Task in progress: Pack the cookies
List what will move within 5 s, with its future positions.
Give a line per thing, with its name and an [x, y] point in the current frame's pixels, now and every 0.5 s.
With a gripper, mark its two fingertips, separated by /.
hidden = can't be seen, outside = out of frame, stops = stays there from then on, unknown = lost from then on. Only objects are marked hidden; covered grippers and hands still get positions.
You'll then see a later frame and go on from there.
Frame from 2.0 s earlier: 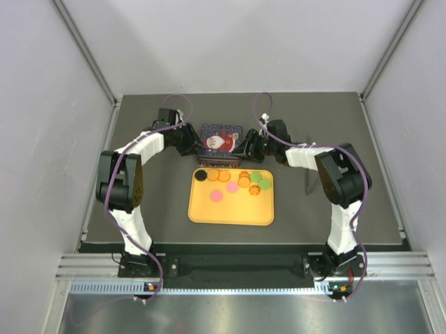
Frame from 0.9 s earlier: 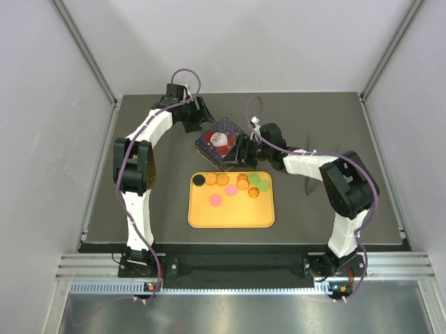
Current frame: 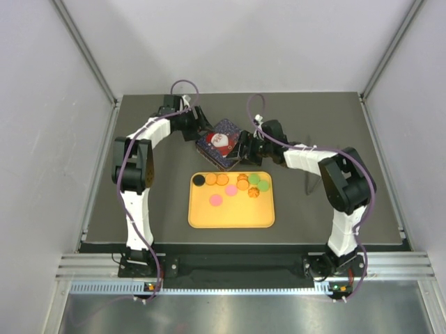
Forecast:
Santa tin lid: [223, 142] [223, 142] [223, 139] [221, 140] [219, 141] [217, 142] stops
robot's left gripper: [201, 137]/[213, 129] [204, 136]/[215, 128] [204, 136]/[215, 128] [202, 139]/[212, 131] [198, 143]/[208, 136] [194, 143]/[204, 137] [190, 145]/[205, 137] [184, 145]/[200, 136] [184, 149]/[199, 140] [187, 157]/[201, 145] [190, 157]/[203, 144]
robot's right gripper: [227, 157]/[240, 162] [228, 156]/[239, 160] [228, 153]/[237, 157] [228, 155]/[237, 158] [227, 157]/[235, 159] [227, 157]/[233, 159] [223, 160]/[231, 162] [222, 162]/[234, 165] [230, 156]/[243, 159] [229, 122]/[243, 121] [223, 126]/[236, 124]

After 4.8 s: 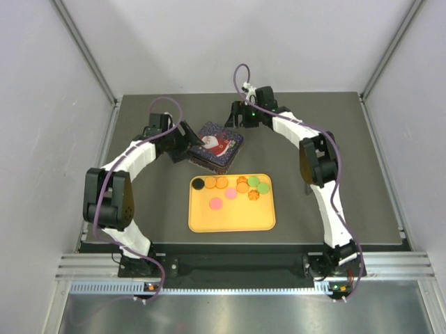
Santa tin lid: [216, 143] [216, 143] [217, 144] [220, 144] [222, 144] [225, 144] [226, 145] [223, 144] [220, 143] stops
square cookie tin base: [215, 150] [215, 150] [217, 150] [220, 150] [222, 150] [225, 150] [226, 150] [223, 149] [220, 148] stops
robot's left gripper: [189, 156]/[203, 143] [190, 157]/[204, 144] [193, 159]/[206, 146] [195, 158]/[208, 147] [198, 154]/[209, 145] [200, 152]/[211, 144] [201, 150]/[211, 143] [204, 137]/[214, 131] [205, 128]/[217, 122] [185, 135]/[200, 127] [191, 154]/[203, 144]
robot's right gripper: [225, 127]/[238, 126] [214, 128]/[227, 125] [212, 134]/[225, 131] [215, 137]/[228, 134] [217, 137]/[232, 133] [222, 138]/[236, 135] [229, 138]/[239, 137] [236, 140]/[244, 141] [234, 149]/[240, 150] [232, 151]/[241, 153] [232, 151]/[242, 154]

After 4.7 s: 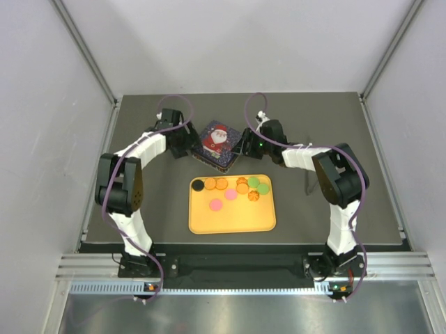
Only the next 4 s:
robot's left gripper: [187, 154]/[202, 144] [193, 150]/[199, 144] [194, 149]/[198, 143] [193, 149]/[198, 144] [189, 153]/[189, 153] [193, 136]/[193, 136] [192, 146]/[192, 146] [191, 139]/[191, 139] [189, 145]/[200, 142]
robot's right gripper: [232, 151]/[242, 154] [231, 151]/[241, 153] [231, 151]/[240, 153] [232, 151]/[241, 153] [232, 152]/[241, 154] [232, 152]/[242, 154] [232, 152]/[242, 154] [237, 150]/[247, 152] [254, 144]/[272, 146]

